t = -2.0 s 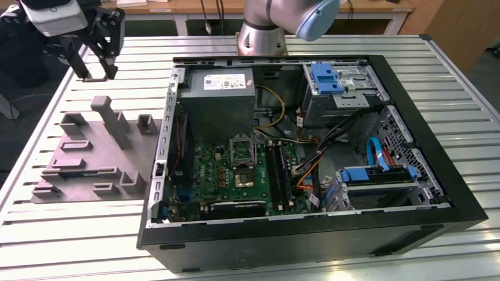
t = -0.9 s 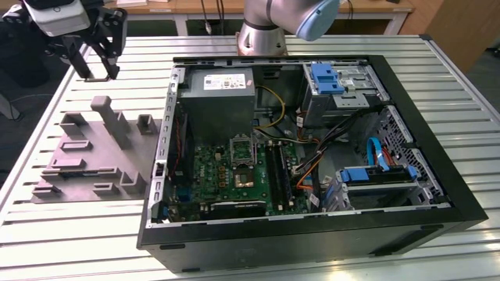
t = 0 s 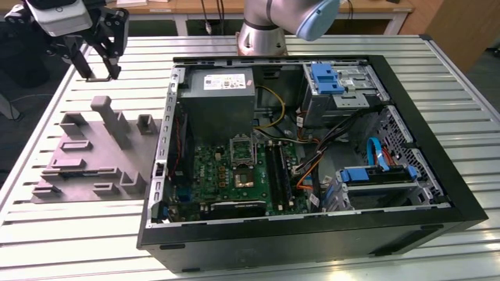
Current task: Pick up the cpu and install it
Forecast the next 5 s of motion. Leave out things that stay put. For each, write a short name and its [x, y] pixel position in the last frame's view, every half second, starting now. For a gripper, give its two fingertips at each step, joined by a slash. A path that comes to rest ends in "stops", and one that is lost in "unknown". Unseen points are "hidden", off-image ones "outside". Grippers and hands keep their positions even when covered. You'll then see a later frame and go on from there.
silver square CPU: [98, 73] [100, 73] [101, 73] [102, 73] [103, 73] [104, 73] [105, 73] [107, 73] stops
gripper: [116, 81]/[91, 82] [116, 81]/[92, 82] [118, 81]/[93, 82] [119, 81]/[94, 81] [120, 81]/[96, 81] [121, 81]/[96, 81] [122, 81]/[97, 81] [124, 81]/[99, 81] stops

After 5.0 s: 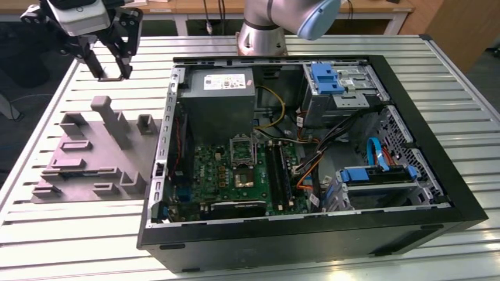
silver square CPU: [110, 73] [114, 73] [115, 73] [116, 73] [117, 73] [118, 73] [119, 73] [120, 73] stops
gripper: [127, 81]/[103, 81] [132, 80]/[107, 81] [133, 80]/[108, 81] [134, 80]/[109, 81] [135, 80]/[110, 81] [136, 80]/[111, 81] [137, 80]/[112, 81] [138, 80]/[113, 81] stops

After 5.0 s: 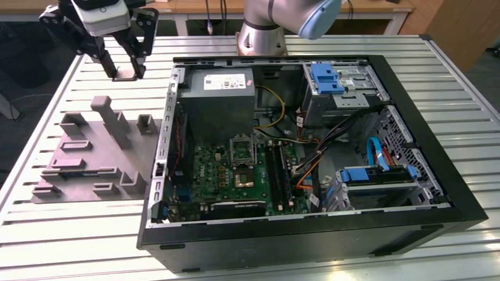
silver square CPU: [123, 73] [125, 73] [126, 73] [128, 73] [129, 73] [131, 73] [132, 73] [134, 73] stops
gripper: [141, 80]/[116, 81] [142, 80]/[118, 81] [144, 80]/[119, 81] [145, 80]/[121, 81] [147, 80]/[123, 81] [148, 80]/[124, 81] [149, 80]/[125, 81] [150, 80]/[126, 81] stops

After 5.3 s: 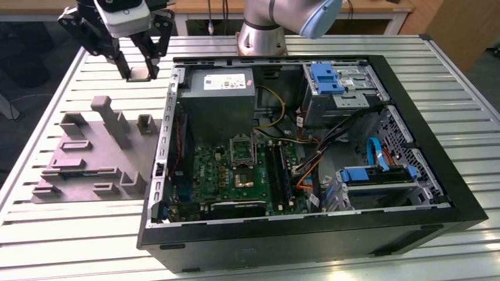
silver square CPU: [138, 73] [140, 73] [141, 73] [143, 73] [143, 73] [143, 73] [145, 73] [147, 73] [151, 73] [155, 74] [158, 74]
gripper: [154, 80]/[130, 81] [155, 80]/[131, 81] [157, 80]/[132, 81] [158, 80]/[134, 81] [159, 80]/[134, 81] [159, 80]/[135, 81] [160, 80]/[135, 81] [162, 80]/[138, 81] [168, 80]/[143, 81] [172, 80]/[147, 81] [174, 81]/[150, 81]

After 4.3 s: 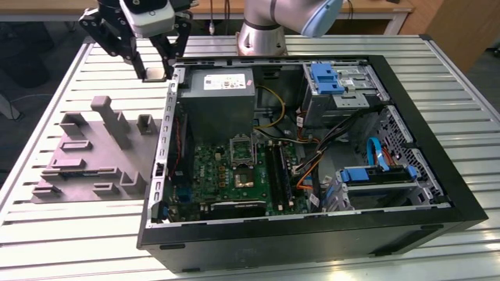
silver square CPU: [154, 73] [157, 74] [161, 75] [168, 76] [175, 76] [183, 77] [198, 78] [212, 78] [220, 80] [227, 83] [232, 86]
gripper: [170, 80]/[146, 81] [173, 81]/[149, 81] [174, 81]/[150, 82] [175, 83]/[151, 83] [184, 83]/[160, 84] [199, 83]/[175, 84] [214, 83]/[190, 83] [228, 83]/[205, 83] [239, 83]/[216, 84] [241, 87]/[218, 88] [248, 90]/[224, 90]

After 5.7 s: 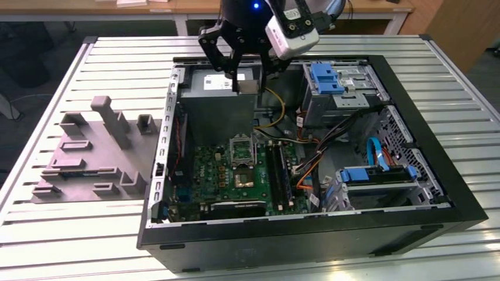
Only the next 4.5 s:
silver square CPU: [248, 87] [248, 87] [248, 87] [248, 89] [248, 92] [248, 96] [248, 97] [248, 100] [248, 105] [248, 112]
gripper: [262, 91]/[239, 91] [263, 91]/[239, 91] [263, 91]/[240, 91] [263, 91]/[240, 92] [263, 95]/[240, 96] [263, 100]/[240, 100] [263, 102]/[240, 102] [263, 103]/[240, 104] [262, 109]/[240, 109] [262, 116]/[240, 117]

